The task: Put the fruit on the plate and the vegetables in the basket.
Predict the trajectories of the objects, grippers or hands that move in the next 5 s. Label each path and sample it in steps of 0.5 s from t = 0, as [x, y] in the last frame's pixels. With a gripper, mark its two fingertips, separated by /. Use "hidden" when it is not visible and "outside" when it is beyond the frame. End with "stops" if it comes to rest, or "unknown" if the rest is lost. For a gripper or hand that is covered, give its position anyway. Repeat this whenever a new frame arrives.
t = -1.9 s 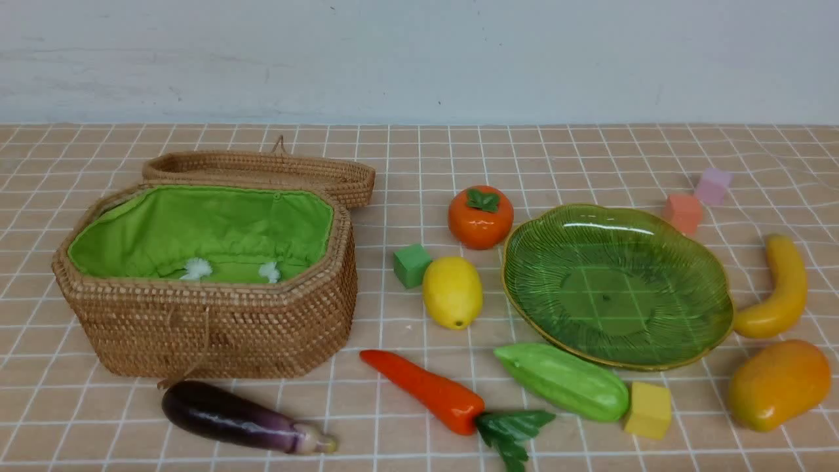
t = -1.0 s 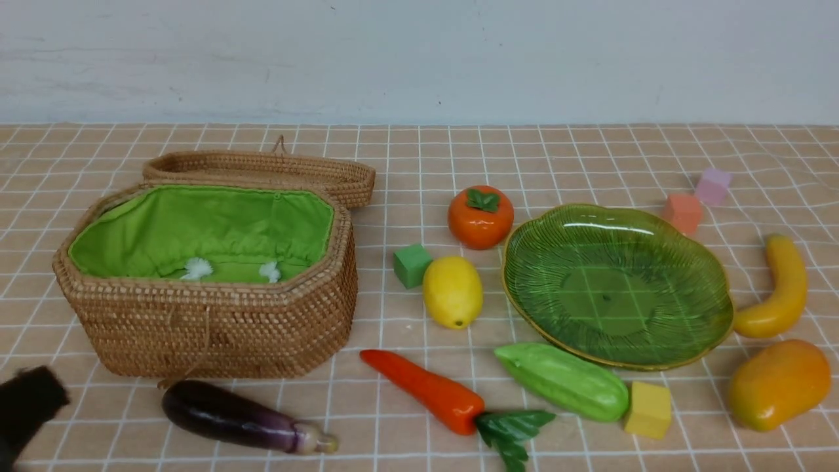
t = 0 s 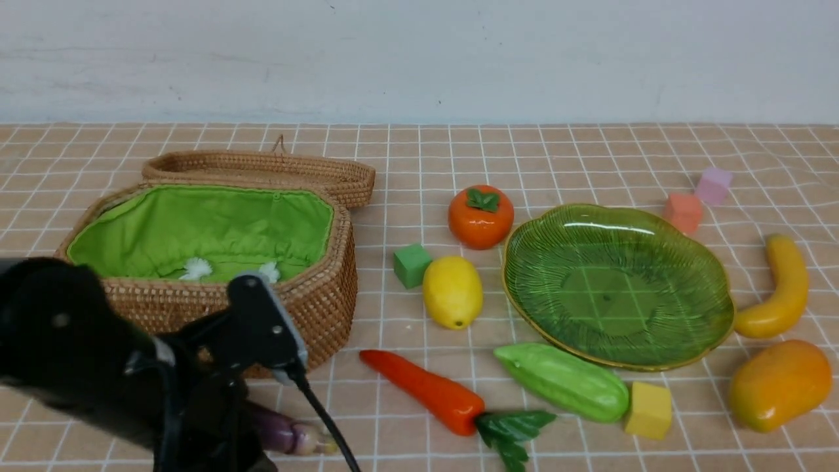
purple eggplant: [244, 418] [244, 418] [231, 463] [189, 226] [194, 235] hidden hidden hidden hidden hidden hidden
orange carrot with leaves: [454, 404] [454, 404] [454, 404] [454, 404] [454, 404] [454, 404] [452, 405] [432, 402] [332, 333] [253, 276] [257, 274]
robot's left gripper: [249, 442]/outside [254, 397]/[253, 452] [268, 443]/outside [222, 200]/[237, 244] [197, 168]/[225, 232] [410, 347]/[413, 359] [455, 383]/[445, 439] [459, 399]/[450, 440] [282, 186]/[295, 229] [232, 183]/[263, 243] [428, 292]/[465, 307]

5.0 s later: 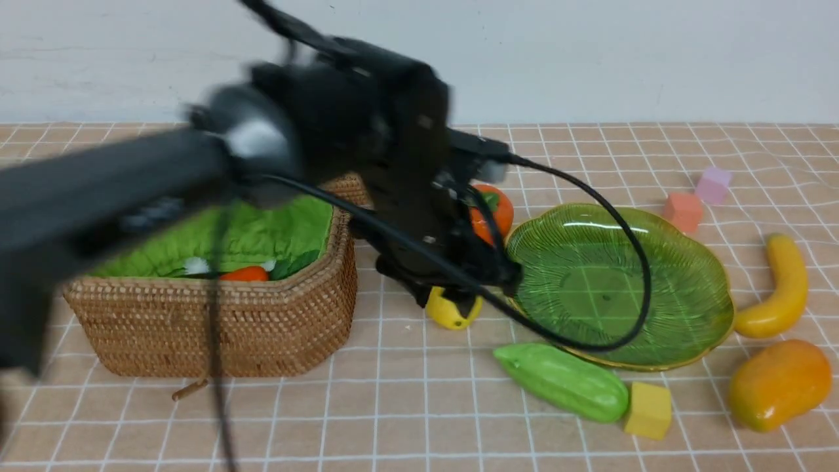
yellow lemon: [452, 291] [458, 294] [455, 295] [451, 292] [455, 280] [451, 272] [446, 265] [439, 264] [433, 262] [441, 239] [599, 292]
green cube: hidden [412, 266] [412, 266] hidden hidden hidden [407, 255] [402, 252] [398, 250] [398, 250] hidden
robot's left gripper: [428, 292]/[465, 307] [434, 279]/[489, 299] [428, 285]/[481, 301] [423, 292]/[482, 308] [426, 304]/[470, 315] [420, 294]/[420, 294] [434, 232]/[467, 244] [432, 235]/[472, 272] [428, 242]/[462, 275] [429, 236]/[465, 267] [613, 240]/[662, 273]

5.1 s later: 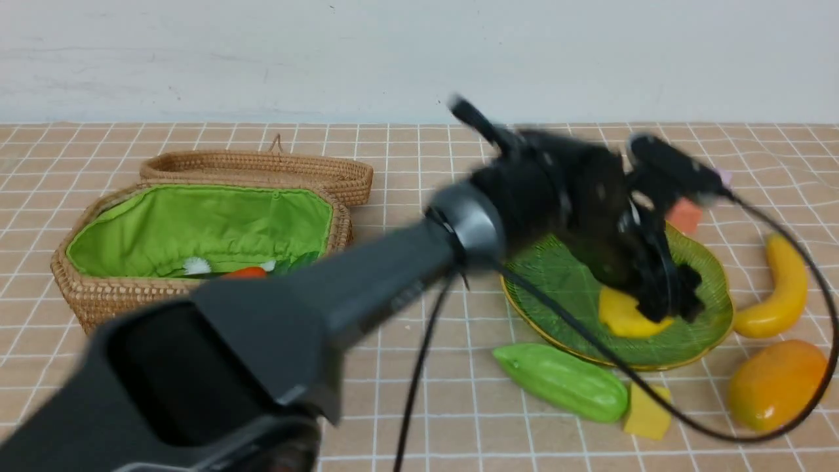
yellow lemon: [638, 307] [626, 302] [601, 318] [599, 316] stops
green gourd: [564, 382] [564, 382] [564, 382] [564, 382] [564, 382] [521, 335] [449, 258] [377, 180] [210, 160] hidden hidden
robot's left gripper: [632, 267]/[677, 303] [602, 240]/[653, 281] [401, 52]/[401, 52] [134, 393]/[134, 393] [98, 461]/[98, 461] [137, 461]/[137, 461] [137, 462]/[137, 462] [80, 443]/[80, 443] [25, 407]/[25, 407] [29, 404]/[29, 404] [101, 429]/[101, 429]
robot's right gripper: outside outside [803, 398]/[825, 394] [584, 413]/[599, 396] [552, 424]/[578, 371] [522, 452]/[550, 403] [522, 434]/[543, 384] [458, 325]/[486, 288] [177, 176]/[206, 142] [247, 152]/[284, 110] [615, 86]/[627, 82]

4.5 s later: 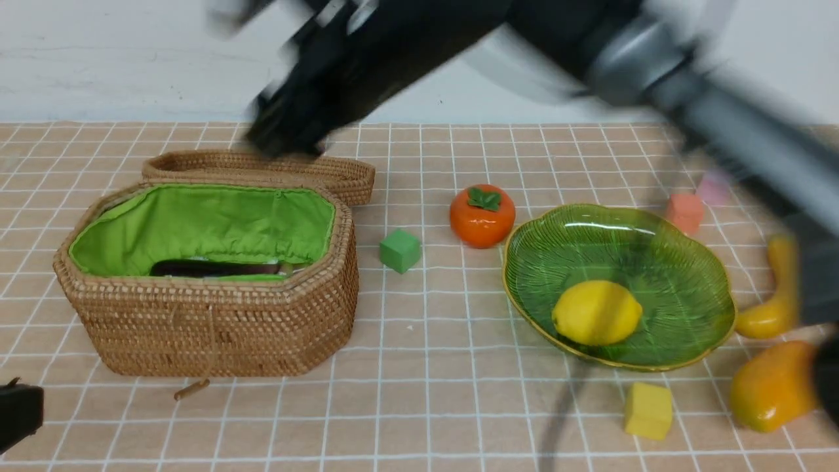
orange persimmon: [481, 216] [481, 216] [481, 216] [481, 216] [482, 218] [483, 219] [484, 218] [479, 219] [474, 221] [509, 173] [624, 115]
robot's left gripper: [29, 404]/[29, 404] [101, 429]/[101, 429] [109, 465]/[109, 465] outside outside [112, 470]/[112, 470] [115, 464]/[115, 464] [116, 460]/[116, 460] [117, 457]/[117, 458] [117, 457]/[117, 457] [110, 420]/[111, 420]
robot's right gripper: [247, 152]/[284, 110] [615, 86]/[627, 82] [541, 178]/[569, 169] [487, 179]/[516, 164] [485, 186]/[513, 171] [489, 182]/[520, 170] [486, 192]/[519, 187] [473, 204]/[504, 204] [450, 216]/[479, 215] [475, 184]/[503, 179] [633, 55]/[678, 56]

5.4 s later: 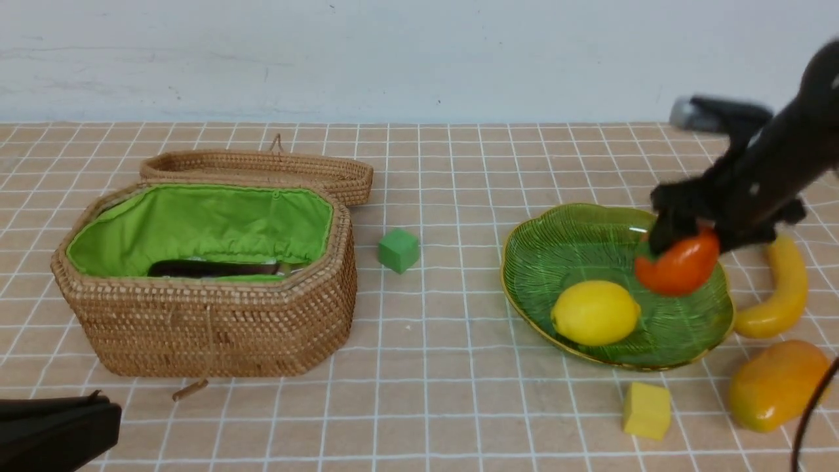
yellow lemon: [595, 312] [595, 312] [595, 312] [595, 312] [593, 312] [595, 316] [599, 321] [599, 321] [599, 321] [600, 321] [607, 324]
orange persimmon: [676, 260] [686, 279] [684, 279] [680, 275] stops
yellow banana: [781, 292] [781, 292] [783, 294] [791, 274] [690, 181] [584, 255] [583, 278] [583, 278] [583, 278] [583, 279] [589, 282]
orange-yellow mango: [780, 384] [780, 384] [780, 384] [780, 384] [780, 384] [780, 384] [780, 384] [781, 383] [788, 356] [646, 252] [563, 252]
robot's left gripper: [111, 418]/[111, 418] [110, 423]/[110, 423] [110, 425]/[111, 425] [114, 430]/[114, 430] [114, 431]/[114, 431] [110, 442]/[110, 442] [110, 443]/[110, 443] [111, 455]/[111, 455] stops
robot's right gripper: [652, 240]/[698, 242] [682, 232]/[744, 238] [769, 278]/[819, 299] [780, 257]/[812, 268] [659, 160]/[688, 173] [580, 207]/[625, 228] [764, 192]/[795, 195] [755, 350]/[828, 392] [736, 377]/[795, 403] [591, 207]/[639, 214] [559, 200]/[613, 209]

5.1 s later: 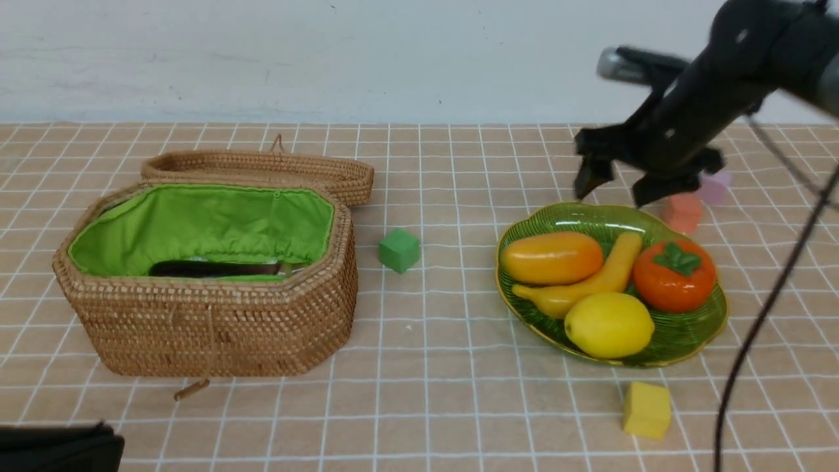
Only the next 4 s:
robot's left gripper: [112, 451]/[113, 451] [27, 452]/[27, 452] outside outside outside outside [67, 465]/[67, 465] outside outside
robot's right gripper: [577, 191]/[630, 197] [809, 221]/[809, 221] outside outside outside stops

